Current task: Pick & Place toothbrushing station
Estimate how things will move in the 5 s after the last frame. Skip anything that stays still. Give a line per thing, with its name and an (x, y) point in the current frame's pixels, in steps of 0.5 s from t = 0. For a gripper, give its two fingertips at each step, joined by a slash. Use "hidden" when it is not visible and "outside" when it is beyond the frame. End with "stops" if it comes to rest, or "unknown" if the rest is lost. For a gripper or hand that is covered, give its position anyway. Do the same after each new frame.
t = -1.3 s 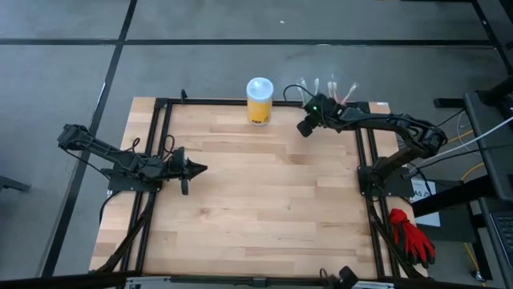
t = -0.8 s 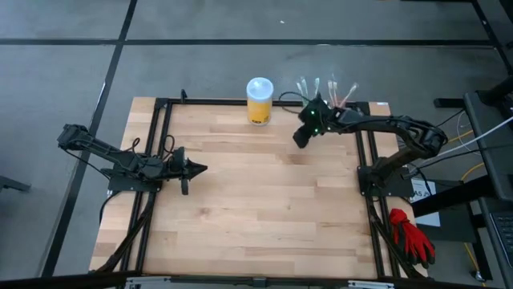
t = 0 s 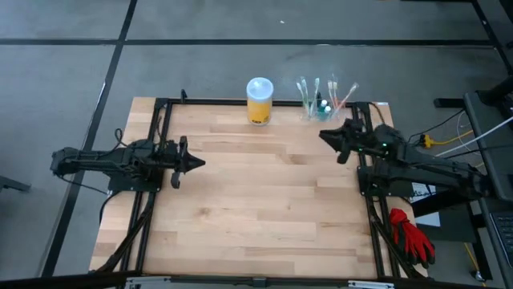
robot's right gripper: (318, 135)/(319, 132) (324, 133)/(325, 130) (330, 137)/(330, 132) (328, 151)/(328, 146) (325, 169)/(323, 164) (324, 171)/(323, 166) (322, 165)/(322, 161) stops

